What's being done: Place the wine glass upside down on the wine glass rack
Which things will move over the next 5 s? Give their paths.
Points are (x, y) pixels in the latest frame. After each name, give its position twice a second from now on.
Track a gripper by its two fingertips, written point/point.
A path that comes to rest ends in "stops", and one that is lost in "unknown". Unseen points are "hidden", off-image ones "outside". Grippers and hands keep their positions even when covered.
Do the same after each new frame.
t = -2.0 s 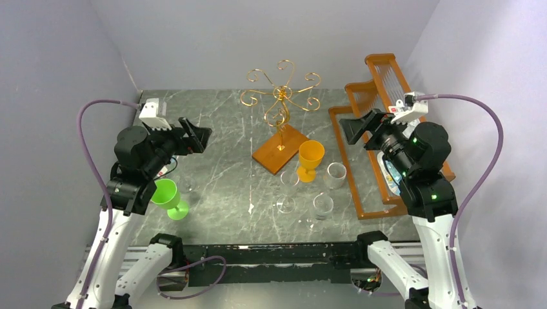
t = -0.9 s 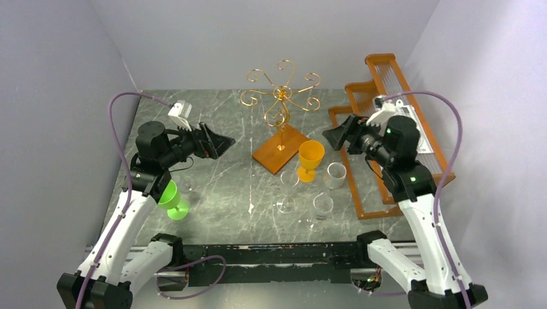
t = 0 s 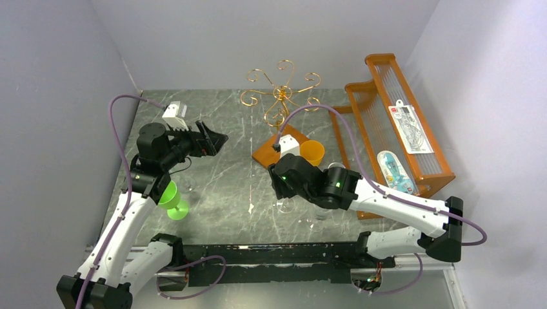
clear wine glass: (288, 190) (288, 190) (277, 184) (256, 159) (241, 149) (232, 141) (228, 137) (221, 130) (228, 130) (258, 135) (261, 125)
robot's left gripper: (206, 135)/(226, 136) (209, 141)/(227, 141) (218, 157)/(232, 147) (221, 165)/(226, 146) (223, 155)/(222, 139) (224, 135)/(222, 127) (221, 125)/(221, 124) (218, 112)/(218, 112) (235, 123)/(236, 124) (262, 134)/(262, 135) (265, 117)/(265, 119)
robot's right gripper: (273, 185)/(285, 179) (277, 183)/(281, 181) (275, 174)/(275, 174) (259, 160)/(260, 159) (246, 153)/(246, 153) (245, 152)/(245, 152) (239, 155)/(243, 150) (258, 164)/(271, 147) (285, 128)/(305, 126) (293, 122)/(312, 124) (289, 124)/(307, 125)

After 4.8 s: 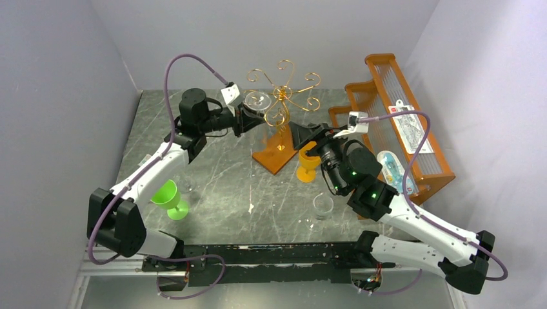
clear wine glass: (262, 125) (261, 125) (264, 122) (259, 117) (253, 113) (249, 111) stops
robot's left gripper: (265, 119)/(266, 120) (265, 121)/(266, 122) (270, 116)/(271, 117) (261, 110)/(262, 111) (257, 104)/(258, 105) (251, 102)/(252, 102) (253, 109)/(254, 110) (249, 111)/(259, 116) (233, 120)/(254, 129) (219, 131)/(241, 138) (217, 138)/(238, 143)
robot's right gripper: (291, 121)/(309, 123) (290, 126)/(306, 126) (285, 131)/(302, 130) (282, 131)/(299, 130) (280, 133)/(297, 130) (279, 134)/(295, 131) (279, 134)/(295, 131) (279, 138)/(297, 136) (291, 144)/(310, 142) (294, 159)/(315, 157) (288, 157)/(307, 154)

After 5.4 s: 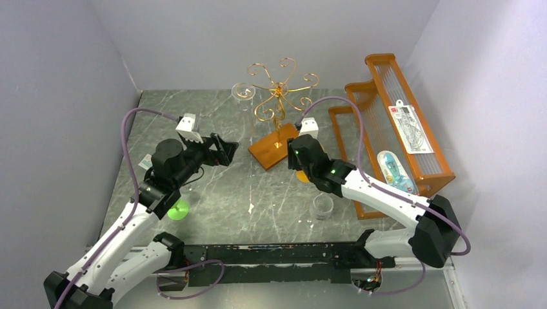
orange goblet: (309, 160) (303, 162) (298, 158) (298, 154) (289, 153) (262, 156) (246, 154) (238, 150) (235, 152) stops
robot's left gripper: (214, 139)/(236, 143) (210, 144)/(232, 145) (211, 145)/(233, 145) (213, 147)/(234, 146) (214, 157)/(229, 147) (218, 159)/(225, 143) (216, 165)/(217, 147) (226, 156)/(224, 142) (226, 144)/(225, 140) (227, 141)/(225, 138) (225, 137)/(224, 136)
robot's right gripper: (289, 154)/(300, 153) (294, 157)/(294, 157) (297, 152)/(297, 152) (298, 149)/(298, 149) (296, 150)/(296, 150) (260, 164)/(260, 164) (240, 164)/(240, 164) (234, 165)/(234, 165) (233, 169)/(233, 169) (239, 173)/(239, 173) (235, 183)/(238, 178)

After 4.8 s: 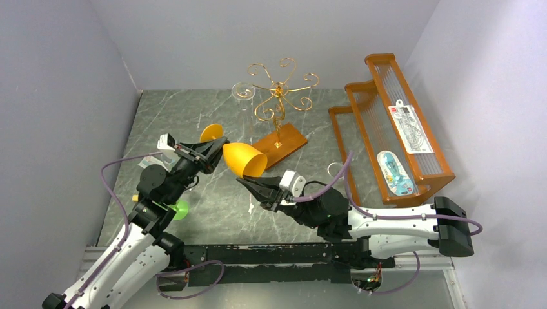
orange goblet: (237, 154) (233, 154) (229, 155) (227, 155) (225, 156) (225, 151) (256, 142) (274, 133) (278, 122) (275, 116) (278, 113)
robot's left gripper: (226, 138)/(225, 137) (212, 120)/(212, 120) (226, 137)/(227, 138) (231, 145)/(232, 146) (229, 147)/(230, 147) (224, 144)/(230, 152) (220, 144)/(235, 162) (214, 136)/(230, 148) (208, 136)/(226, 145) stops
robot's right gripper: (237, 177)/(237, 177) (236, 202)/(245, 178) (240, 162)/(258, 142) (228, 144)/(244, 136) (231, 139)/(234, 138) (226, 143)/(226, 143) (253, 138)/(253, 138) (276, 120)/(277, 120) (281, 106)/(281, 106) (272, 105)/(272, 106) (278, 101)/(278, 101)

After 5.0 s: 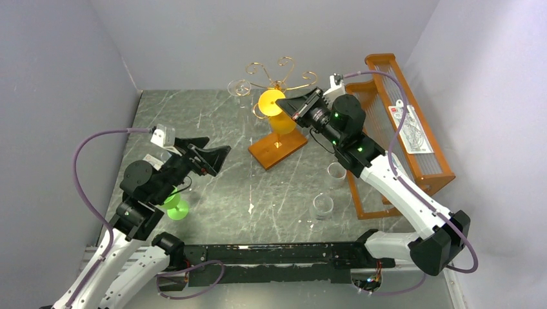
orange goblet: (278, 113) (276, 114) (278, 117) (279, 119) (278, 120) (276, 121) (275, 120) (274, 118) (272, 115) (268, 114) (264, 116)
robot's left gripper: (208, 137)/(228, 145) (209, 137)/(229, 144) (212, 138)/(231, 143) (245, 126)/(254, 122) (258, 114)/(262, 107) (261, 110)/(263, 104) (271, 109)/(271, 109) (269, 106)/(269, 106) (270, 104)/(270, 104) (263, 101)/(263, 101) (257, 104)/(257, 104)
robot's right gripper: (278, 101)/(278, 101) (276, 101)/(276, 101) (276, 104)/(276, 105) (280, 105)/(280, 105) (278, 108)/(278, 108) (279, 108)/(279, 108) (279, 109)/(279, 109) (286, 102)/(292, 112) (293, 103)/(300, 114) (293, 109)/(299, 119) (293, 109)/(300, 119)

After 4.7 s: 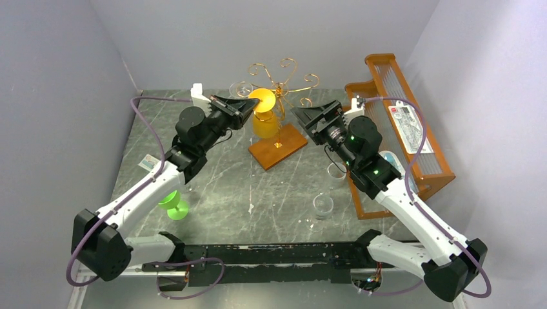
orange goblet: (264, 114) (263, 119) (262, 125) (262, 131) stops
robot's left gripper: (258, 101)/(258, 100) (256, 109)/(256, 109) (265, 114)/(265, 113) (260, 124)/(266, 113) (252, 134)/(263, 127) (259, 124)/(265, 122) (261, 124)/(268, 121) (231, 137)/(249, 132) (210, 153)/(229, 153) (213, 155)/(232, 155) (218, 164)/(235, 160)
robot's right gripper: (293, 108)/(300, 119) (294, 109)/(300, 119) (295, 112)/(302, 122) (298, 123)/(309, 132) (302, 143)/(319, 147) (306, 151)/(319, 151) (309, 155)/(317, 155) (320, 153)/(336, 156) (323, 177)/(337, 179) (319, 169)/(324, 170) (317, 159)/(317, 159)

